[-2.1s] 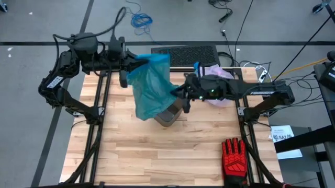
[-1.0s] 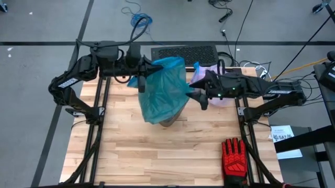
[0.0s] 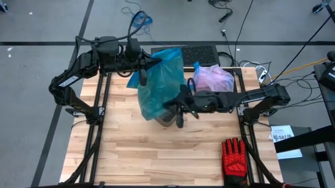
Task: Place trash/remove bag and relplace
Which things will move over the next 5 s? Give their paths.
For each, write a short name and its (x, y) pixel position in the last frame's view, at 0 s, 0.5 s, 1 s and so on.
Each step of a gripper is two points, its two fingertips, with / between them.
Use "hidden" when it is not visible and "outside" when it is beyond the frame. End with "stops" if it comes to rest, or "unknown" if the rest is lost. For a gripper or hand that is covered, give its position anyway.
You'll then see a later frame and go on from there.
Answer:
blue plastic trash bag: (160, 85) (161, 82) (161, 80) (161, 80) (162, 78) (164, 76) (163, 80) (162, 80) (161, 84) (159, 90) (158, 92)
robot's left gripper: (162, 58)/(162, 58) (162, 58)/(162, 58) (161, 53)/(161, 53) (161, 54)/(161, 54) (161, 55)/(161, 55) (162, 55)/(162, 55) (161, 57)/(161, 57) (161, 58)/(161, 58) (162, 64)/(162, 64) (159, 69)/(159, 69) (155, 73)/(155, 73)
robot's right gripper: (163, 105)/(163, 105) (173, 99)/(173, 99) (168, 110)/(170, 103) (164, 104)/(167, 99) (173, 97)/(173, 97) (173, 98)/(173, 98) (167, 112)/(169, 108) (186, 82)/(192, 76) (185, 61)/(187, 60) (171, 87)/(171, 87) (172, 86)/(172, 86)

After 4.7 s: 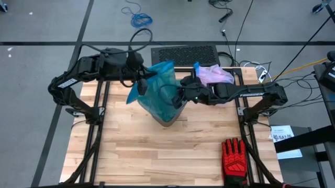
robot's right gripper: (173, 89)/(174, 89) (178, 84)/(179, 82) (177, 95)/(178, 93) (172, 104)/(172, 104) (181, 77)/(183, 75) (173, 100)/(173, 100) (179, 95)/(181, 94) (173, 101)/(178, 94) (167, 103)/(167, 103) (173, 108)/(173, 108) (176, 97)/(177, 92)

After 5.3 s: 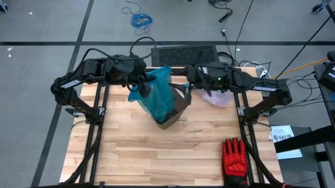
blue plastic trash bag: (155, 93) (158, 97) (157, 96) (157, 96) (157, 96) (158, 95) (160, 95) (163, 99) (164, 101) (164, 101) (162, 104)
robot's left gripper: (155, 77)/(155, 77) (160, 82)/(160, 82) (162, 83)/(162, 83) (160, 80)/(160, 80) (157, 77)/(159, 81) (154, 68)/(155, 69) (157, 65)/(157, 65) (162, 72)/(162, 72) (166, 73)/(166, 73) (168, 77)/(168, 77) (168, 80)/(168, 80)
robot's right gripper: (169, 85)/(170, 76) (165, 87)/(166, 79) (163, 87)/(164, 79) (165, 84)/(165, 84) (167, 85)/(167, 85) (176, 101)/(176, 101) (183, 92)/(183, 92) (191, 104)/(191, 104) (189, 106)/(189, 106) stops

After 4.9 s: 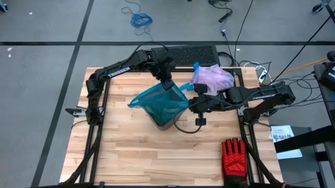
robot's left gripper: (169, 80)/(169, 80) (162, 80)/(164, 82) (163, 69)/(166, 74) (152, 72)/(154, 78) (153, 91)/(153, 97) (159, 96)/(159, 102) (162, 96)/(162, 102) (163, 108)/(162, 110) (159, 105)/(159, 105) (161, 95)/(161, 102) (164, 109)/(164, 111)

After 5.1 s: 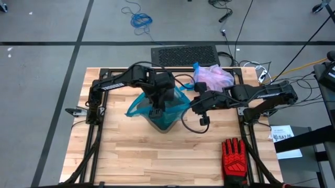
robot's left gripper: (164, 110)/(164, 111) (158, 126)/(158, 126) (161, 120)/(161, 120) (164, 130)/(164, 130) (165, 138)/(165, 138) (166, 138)/(166, 138) (164, 139)/(166, 141) (161, 138)/(166, 142) (161, 138)/(166, 142) (161, 139)/(166, 142) (160, 135)/(165, 139)
robot's right gripper: (187, 106)/(187, 106) (186, 106)/(186, 106) (179, 96)/(179, 96) (180, 100)/(180, 100) (183, 102)/(183, 102) (189, 106)/(189, 106) (187, 111)/(188, 107) (189, 113)/(191, 104) (190, 115)/(192, 106) (190, 114)/(191, 105) (188, 113)/(188, 113)

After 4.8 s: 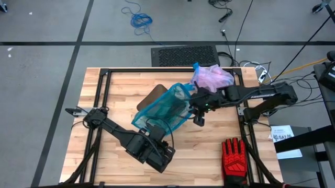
blue plastic trash bag: (165, 109) (165, 109) (166, 109) (166, 109) (166, 108) (166, 105) stops
robot's left gripper: (161, 139)/(166, 142) (158, 130)/(163, 133) (158, 122)/(163, 125) (163, 109)/(163, 109) (158, 94)/(158, 94) (150, 85)/(150, 85) (157, 104)/(157, 104) (142, 108)/(142, 108) (134, 105)/(134, 105) (140, 110)/(140, 110) (140, 110)/(140, 110)
robot's right gripper: (189, 112)/(189, 108) (189, 112)/(189, 110) (187, 110)/(187, 102) (178, 91)/(178, 91) (171, 83)/(171, 83) (170, 73)/(170, 73) (169, 73)/(169, 73) (169, 73)/(169, 73) (168, 76)/(168, 76) (170, 80)/(170, 80) (169, 77)/(169, 77)

